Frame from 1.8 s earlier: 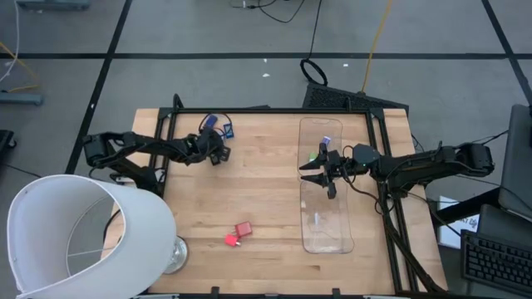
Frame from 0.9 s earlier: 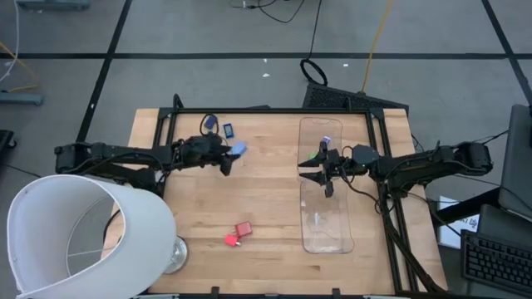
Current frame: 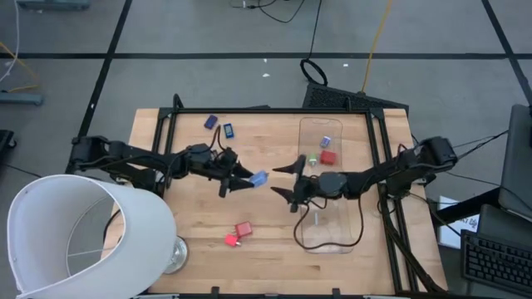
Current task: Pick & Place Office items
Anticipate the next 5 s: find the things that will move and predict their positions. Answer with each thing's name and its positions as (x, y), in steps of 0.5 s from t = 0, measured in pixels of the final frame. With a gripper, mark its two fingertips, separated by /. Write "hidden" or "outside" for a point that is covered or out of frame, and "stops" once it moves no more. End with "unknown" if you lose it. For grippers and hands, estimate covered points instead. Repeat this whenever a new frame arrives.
light blue block: (258, 179) (263, 188) (273, 190) (273, 192) (278, 189) (303, 165) (320, 142) (317, 143) stops
robot's left gripper: (256, 177)/(254, 185) (260, 186)/(258, 194) (270, 189)/(268, 197) (269, 188)/(268, 196) (263, 168)/(263, 180) (240, 153)/(244, 167) (221, 141)/(227, 151) stops
robot's right gripper: (271, 186)/(273, 169) (267, 189)/(269, 172) (269, 194)/(269, 180) (269, 193)/(269, 186) (275, 190)/(275, 183) (302, 164)/(304, 158) (315, 146)/(319, 142) (314, 145)/(318, 142) (313, 146)/(319, 142) (311, 145)/(318, 139) (295, 161)/(298, 153)

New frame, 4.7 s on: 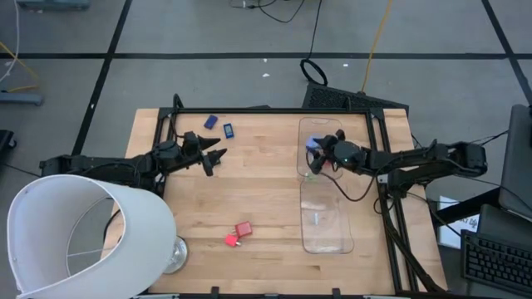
small bright pink block: (231, 240) (231, 240) (231, 240) (231, 240) (231, 240) (236, 233) (240, 226) (245, 214) (252, 180) (258, 169) (261, 172)
robot's left gripper: (222, 140)/(227, 149) (222, 140)/(228, 149) (230, 167)/(228, 179) (228, 216)/(222, 232) (233, 231)/(227, 246) (232, 236)/(228, 247) (236, 238)/(232, 246) (246, 210)/(244, 219) (251, 169)/(253, 177) (258, 165)/(259, 174) (264, 170)/(265, 178)
robot's right gripper: (306, 147)/(312, 140) (294, 171)/(294, 162) (294, 173)/(294, 165) (294, 173)/(294, 164) (294, 171)/(294, 162) (294, 171)/(294, 162) (294, 171)/(294, 162) (294, 168)/(295, 159) (294, 164)/(295, 155) (279, 169)/(283, 154) (262, 179)/(264, 162)

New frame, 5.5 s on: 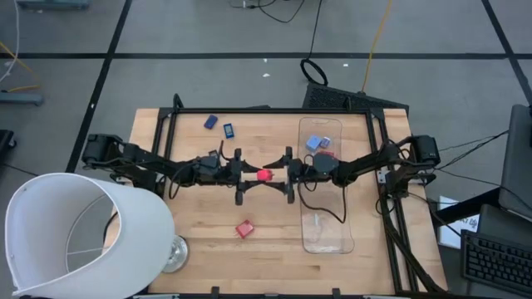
small bright pink block: (264, 175) (264, 175) (280, 167) (296, 160) (313, 152) (314, 153) (316, 154) (313, 156) stops
red rectangular block: (244, 228) (244, 228) (244, 228) (244, 228) (244, 228) (244, 228) (244, 228) (244, 228) (245, 228) (249, 227) (244, 206)
robot's left gripper: (265, 172)/(265, 181) (265, 172)/(265, 182) (264, 170)/(264, 184) (254, 167)/(256, 179) (255, 169)/(256, 181) (255, 169)/(256, 181) (255, 169)/(256, 181) (255, 169)/(257, 181) (251, 201)/(250, 213) (250, 223)/(248, 232) (244, 197)/(244, 202)
robot's right gripper: (263, 182)/(263, 167) (263, 180)/(263, 171) (265, 179)/(265, 171) (286, 166)/(287, 158) (310, 155)/(314, 150) (312, 157)/(317, 152) (312, 157)/(317, 151) (306, 155)/(312, 146) (298, 163)/(300, 152) stops

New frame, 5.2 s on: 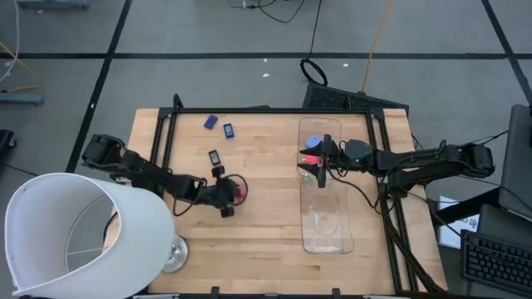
red rectangular block: (239, 193) (235, 187) (239, 192) (239, 196) (237, 193) (237, 188) (241, 188) (251, 191) (258, 201) stops
robot's left gripper: (240, 186)/(241, 191) (236, 178)/(243, 187) (241, 184)/(247, 196) (246, 194)/(246, 208) (237, 182)/(241, 196) (236, 182)/(242, 195) (236, 181)/(241, 193) (257, 185)/(258, 199) (262, 194)/(260, 204) stops
robot's right gripper: (297, 163)/(300, 152) (296, 164)/(299, 153) (296, 164)/(298, 153) (296, 164)/(298, 153) (296, 164)/(298, 153) (296, 164)/(298, 153) (296, 164)/(298, 153) (291, 170)/(293, 158) (277, 196)/(276, 180) (263, 206)/(261, 189) (263, 207)/(261, 194)

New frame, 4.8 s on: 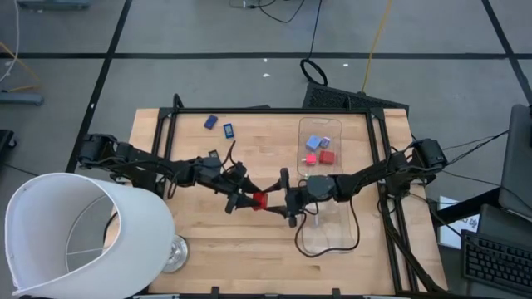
red rectangular block: (259, 200) (259, 201) (261, 200) (275, 184) (297, 157) (317, 141) (317, 146) (317, 147) (313, 149) (309, 152) (309, 152)
robot's left gripper: (263, 194)/(261, 204) (264, 192)/(262, 202) (263, 178)/(260, 188) (242, 157)/(243, 170) (232, 151)/(235, 165) (226, 142)/(232, 152) stops
robot's right gripper: (263, 208)/(261, 193) (262, 203)/(261, 195) (263, 203)/(261, 196) (276, 191)/(275, 184) (301, 157)/(303, 151) (317, 144)/(321, 140) (319, 148)/(323, 144) (319, 148)/(323, 144) (318, 149)/(323, 144) (316, 148)/(323, 142) (308, 146)/(314, 140)

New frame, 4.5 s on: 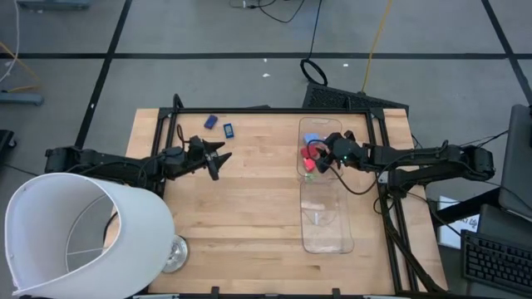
small black block: (214, 157) (214, 157) (214, 157) (214, 157) (218, 156) (222, 158) (223, 159) (223, 160) (224, 161) (228, 162) (232, 164)
robot's left gripper: (226, 143)/(232, 153) (226, 144)/(232, 155) (218, 155)/(226, 161) (205, 154)/(215, 157) (212, 153)/(222, 155) (223, 153)/(231, 161) (217, 159)/(224, 168) (214, 161)/(221, 171) (216, 163)/(220, 171) (217, 163)/(221, 170) (225, 163)/(228, 169)
robot's right gripper: (316, 148)/(323, 142) (308, 146)/(314, 140) (302, 152)/(306, 145) stops

